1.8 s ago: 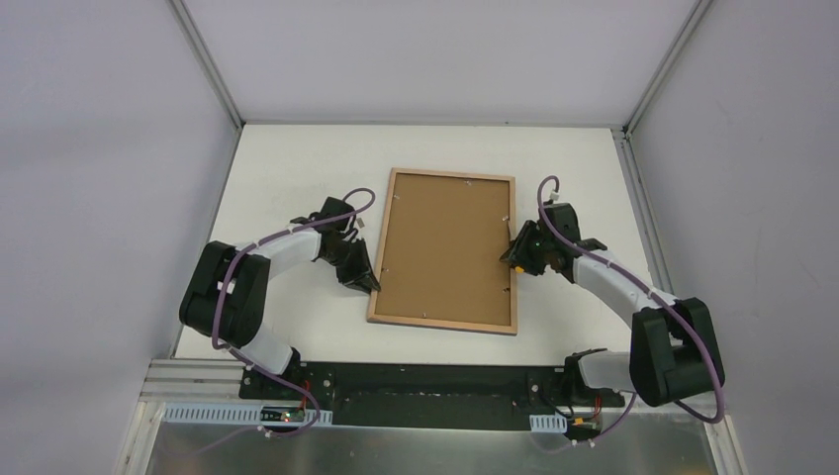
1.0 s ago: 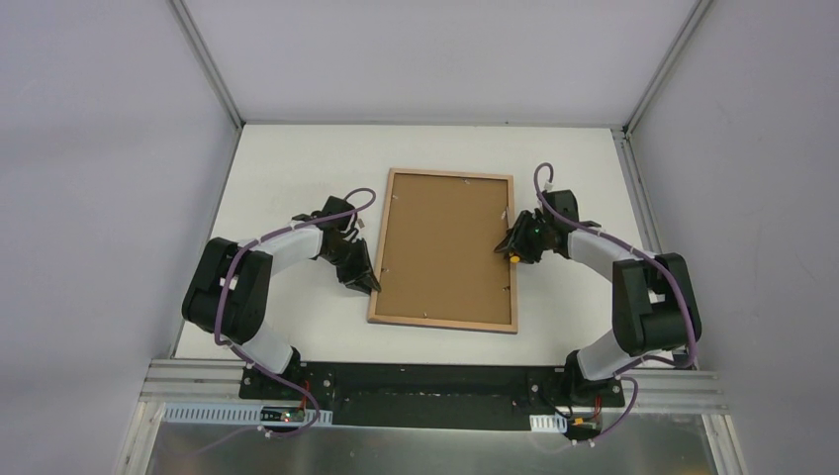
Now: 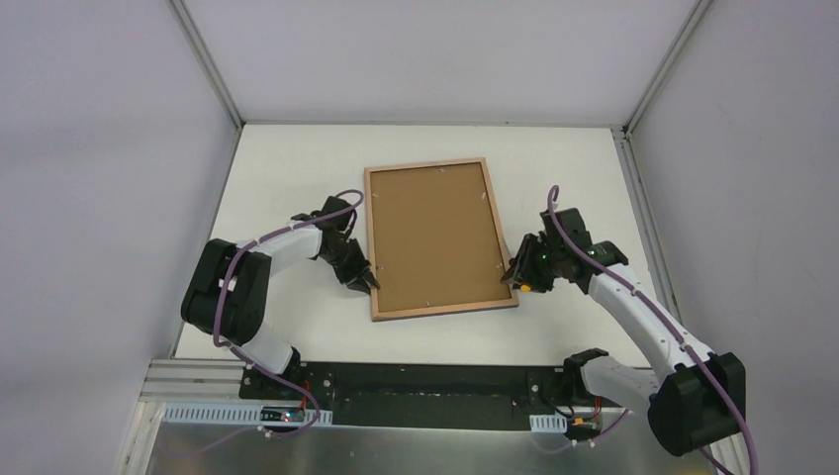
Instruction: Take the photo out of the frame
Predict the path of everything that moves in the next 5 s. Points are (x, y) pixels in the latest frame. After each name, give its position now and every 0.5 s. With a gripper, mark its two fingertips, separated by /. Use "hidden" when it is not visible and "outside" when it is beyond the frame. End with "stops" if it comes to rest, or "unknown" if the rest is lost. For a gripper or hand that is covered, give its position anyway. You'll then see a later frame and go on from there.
wooden picture frame: (435, 236) (424, 225) (412, 216) (410, 215) (408, 214) stops
orange-capped screwdriver: (516, 268) (515, 276) (512, 272) (506, 264) (501, 256) (496, 253) stops
robot's left gripper: (369, 289)/(373, 287) (364, 282)/(367, 279) (358, 277)/(362, 274) stops
robot's right gripper: (504, 280)/(513, 284) (500, 291)/(509, 295) (493, 289)/(502, 292) (488, 284)/(498, 287) (485, 264)/(495, 266) (485, 268)/(494, 270) stops

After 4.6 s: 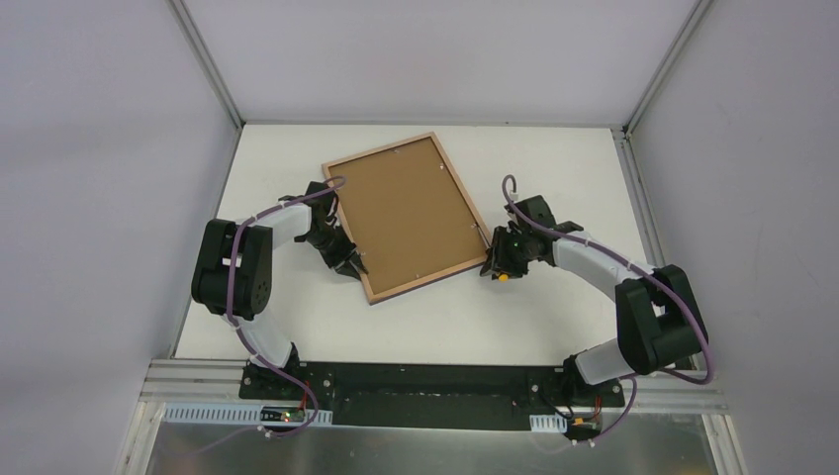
robot's right gripper: (482, 273)/(492, 275) (485, 269)/(495, 269) (484, 255)/(494, 256) (482, 264)/(490, 267) (479, 268)/(488, 271) (477, 269)/(486, 270) (478, 272)/(487, 274) (477, 273)/(486, 275) (478, 266)/(488, 268) (477, 274)/(486, 276) (474, 272)/(483, 274)

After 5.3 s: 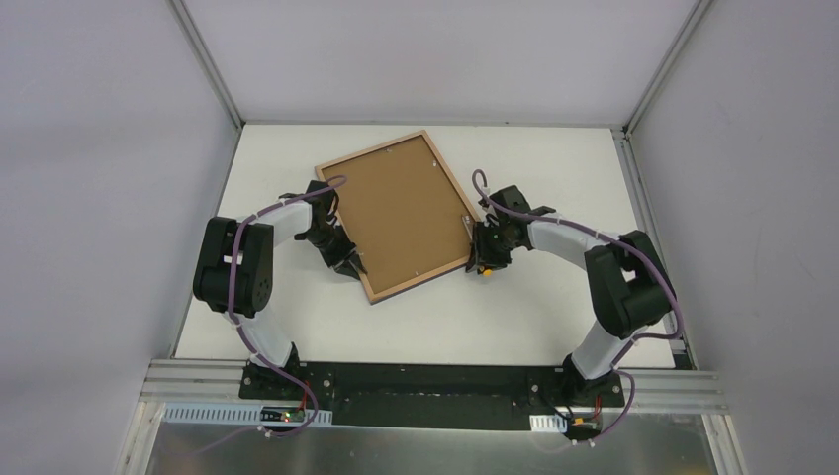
orange-capped screwdriver: (477, 249) (484, 243) (504, 256) (500, 262) (497, 265) (495, 265) (502, 271) (508, 277) (507, 279) (502, 280) (485, 272)
robot's left gripper: (356, 278)/(360, 275) (357, 279)/(360, 276) (370, 286)/(372, 282) (387, 279)/(405, 257) (348, 248)/(377, 257) (393, 265)/(406, 291) (426, 275)/(437, 286) (444, 273)/(446, 274) (468, 249)/(475, 246) (397, 248)/(421, 232) (341, 270)/(360, 245)
robot's right gripper: (468, 270)/(477, 271) (473, 260)/(482, 261) (493, 279)/(503, 281) (486, 285)/(496, 287) (481, 287)/(490, 290) (481, 286)/(491, 290) (489, 294)/(498, 297) (492, 298)/(502, 301) (495, 301)/(504, 305) (488, 301)/(498, 305) (470, 290)/(479, 295)

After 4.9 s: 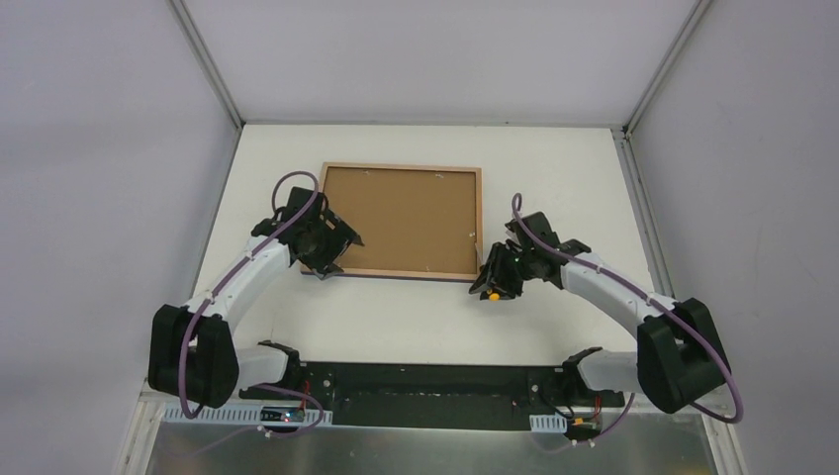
orange-capped screwdriver: (485, 273) (484, 266) (482, 265) (482, 265) (484, 262) (493, 254) (501, 246) (512, 251) (520, 259) stops
robot's left gripper: (342, 268)/(361, 244) (344, 289)/(354, 264) (347, 282)/(351, 269) (347, 277)/(349, 271) (347, 278)/(349, 271) (347, 278)/(348, 272) (341, 287)/(355, 266) (385, 259)/(412, 272) (401, 268)/(414, 288) (402, 266)/(412, 286) (406, 271)/(411, 279)
robot's right gripper: (471, 291)/(480, 296) (469, 286)/(477, 291) (468, 282)/(476, 287) (468, 284)/(476, 289) (468, 284)/(476, 288) (463, 274)/(471, 278) (481, 257)/(490, 261) (495, 278)/(504, 281) (502, 283)/(510, 287) stops

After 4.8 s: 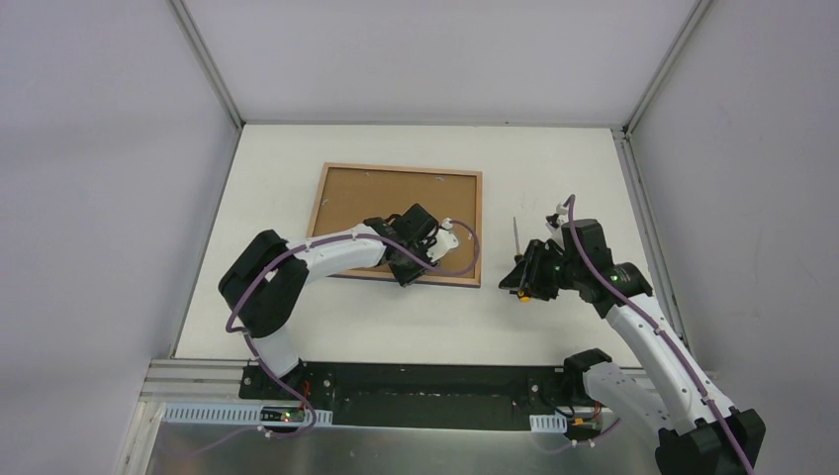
wooden picture frame: (397, 223) (393, 222) (387, 225) (381, 229) (380, 230) (380, 230) (380, 230) (379, 232) (377, 235) (375, 237) (374, 240)
orange-capped screwdriver: (520, 262) (518, 265) (515, 267) (512, 270) (511, 271) (510, 272) (510, 273) (510, 274) (503, 278) (494, 284) (484, 290)
robot's left gripper: (406, 270)/(411, 280) (406, 269)/(412, 276) (424, 250)/(432, 249) (443, 229)/(444, 228) (419, 239)/(438, 237) (413, 259)/(430, 267) (418, 266)/(430, 271) (422, 268)/(424, 269) (429, 248)/(431, 248) (432, 241)/(449, 236) (341, 236)/(368, 225)
robot's right gripper: (501, 285)/(510, 289) (500, 288)/(509, 292) (498, 288)/(507, 292) (494, 292)/(503, 296) (492, 293)/(501, 298) (492, 293)/(500, 298) (492, 294)/(500, 299) (492, 295)/(500, 300) (491, 296)/(500, 300) (486, 303)/(495, 307) (472, 316)/(481, 318)

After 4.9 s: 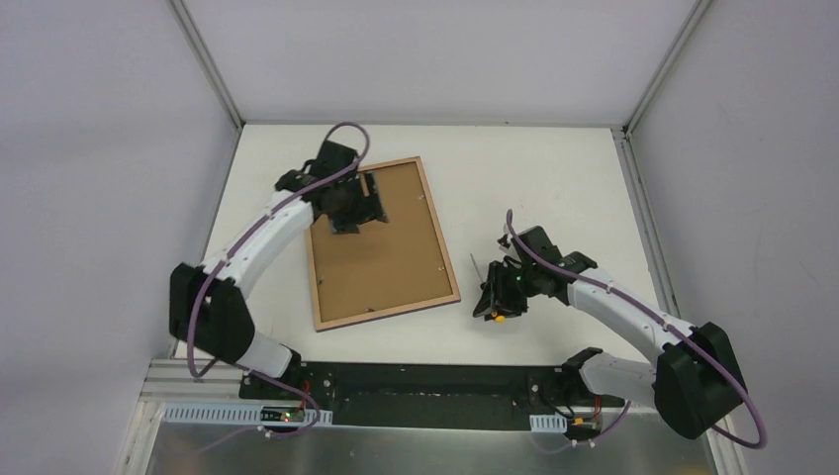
orange-capped screwdriver: (486, 289) (468, 297) (464, 297) (461, 297) (462, 302) (461, 302) (457, 299) (453, 279) (446, 250) (438, 234) (435, 226)
robot's left gripper: (360, 229)/(387, 219) (286, 274)/(312, 259) (300, 270)/(315, 262) (309, 268)/(315, 265) stops
robot's right gripper: (475, 314)/(484, 317) (457, 321)/(466, 323) (450, 319)/(459, 321) (450, 322)/(459, 324) (453, 326)/(462, 328) (453, 329)/(463, 330) (448, 322)/(458, 323) (442, 312)/(452, 312) (434, 272)/(443, 274) (427, 255)/(436, 258) (423, 248)/(432, 251)

